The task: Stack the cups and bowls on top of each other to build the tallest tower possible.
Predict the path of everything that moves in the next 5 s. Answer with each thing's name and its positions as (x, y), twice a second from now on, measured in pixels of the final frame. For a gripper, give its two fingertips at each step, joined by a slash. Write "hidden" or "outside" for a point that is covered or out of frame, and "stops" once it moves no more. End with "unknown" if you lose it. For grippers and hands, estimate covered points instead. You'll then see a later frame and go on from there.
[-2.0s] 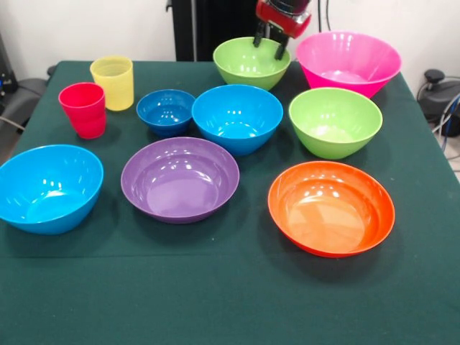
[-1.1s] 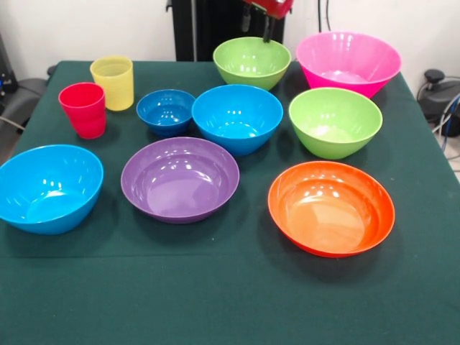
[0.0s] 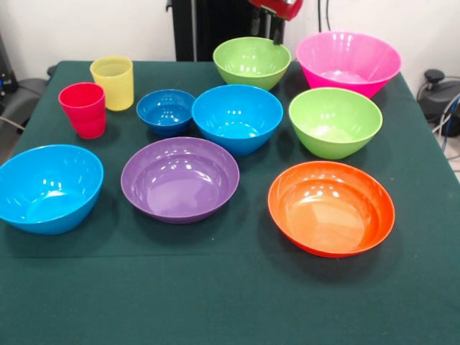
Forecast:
gripper: (275, 43)/(259, 35) (277, 43)/(261, 35) (279, 44)/(263, 36) (283, 45)/(266, 38) (284, 46)/(267, 38) (284, 47)/(267, 40) (283, 48)/(267, 41) (284, 49)/(267, 42) (284, 48)/(267, 41) (283, 50)/(266, 42) (285, 54)/(268, 46)

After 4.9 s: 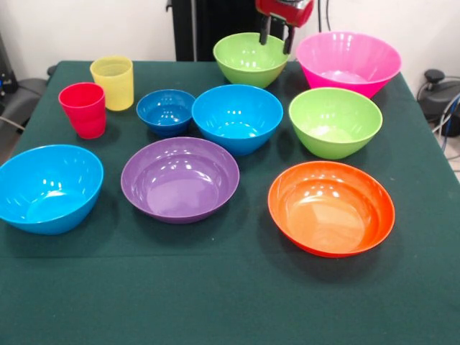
gripper: (284, 52)/(267, 44) (286, 56)/(269, 48) (290, 61)/(273, 52) (290, 63)/(274, 54) (288, 64)/(272, 54) (290, 57)/(275, 47) (289, 54)/(274, 43) (283, 58)/(270, 46) (279, 61)/(267, 48) (280, 61)/(269, 48) (290, 52)/(279, 39)

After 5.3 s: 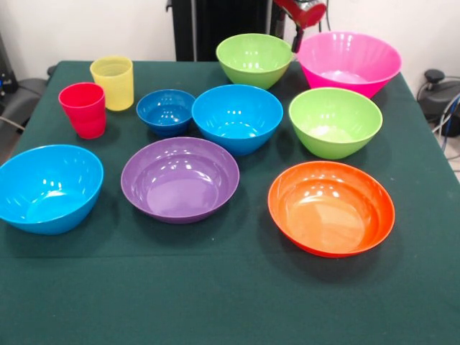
gripper: (292, 49)/(281, 37) (290, 52)/(279, 39) (288, 56)/(278, 43) (290, 61)/(279, 48) (291, 61)/(280, 49) (296, 59)/(284, 47) (299, 58)/(287, 46) (298, 59)/(286, 47) (299, 67)/(287, 54) (300, 72)/(287, 60) (299, 72)/(287, 60)

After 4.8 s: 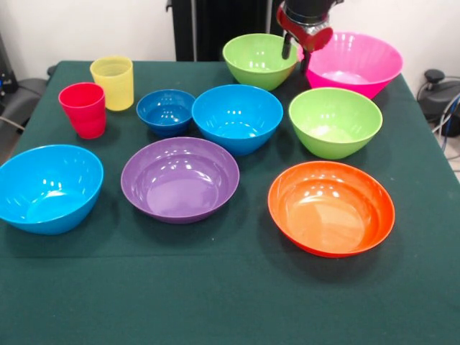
green bowl: (261, 61) (261, 61) (259, 60) (259, 60) (259, 60) (258, 60) (248, 60) (246, 59) (245, 58) (243, 55) (242, 51)
gripper: (299, 72)/(287, 60) (287, 74)/(275, 61) (265, 77)/(256, 63) (265, 78)/(256, 64) (264, 78)/(255, 64) (263, 78)/(255, 66) (259, 75)/(259, 75) (259, 75)/(259, 75) (259, 74)/(259, 74) (261, 68)/(261, 68) (264, 60)/(264, 60)

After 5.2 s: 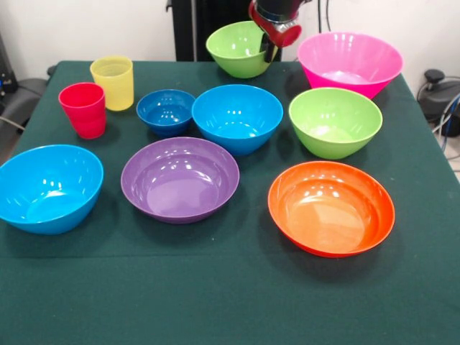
green bowl: (243, 49) (243, 47) (242, 45) (234, 41) (222, 37) (220, 35) (219, 34) (216, 33) (214, 32) (212, 32) (204, 31)
gripper: (265, 59)/(265, 59) (267, 56)/(267, 56) (268, 52)/(268, 52) (261, 47)/(261, 47) (250, 42)/(250, 42) (252, 39)/(252, 39) (253, 37)/(253, 37) (250, 35)/(250, 35) (249, 33)/(249, 33) (247, 32)/(247, 32) (239, 31)/(239, 31)

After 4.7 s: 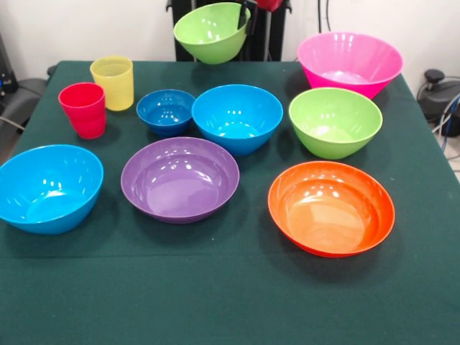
green bowl: (212, 32) (201, 30) (192, 35) (192, 40) (195, 45) (192, 44) (187, 43) (183, 45) (180, 48) (176, 52) (173, 55)
gripper: (246, 32)/(246, 32) (236, 30)/(236, 30) (227, 35)/(227, 35) (226, 40)/(226, 40) (230, 44)/(230, 44) (229, 43)/(229, 43) (222, 42)/(222, 42) (220, 43)/(220, 43) (216, 46)/(216, 46) (212, 50)/(212, 50) (210, 53)/(210, 53)

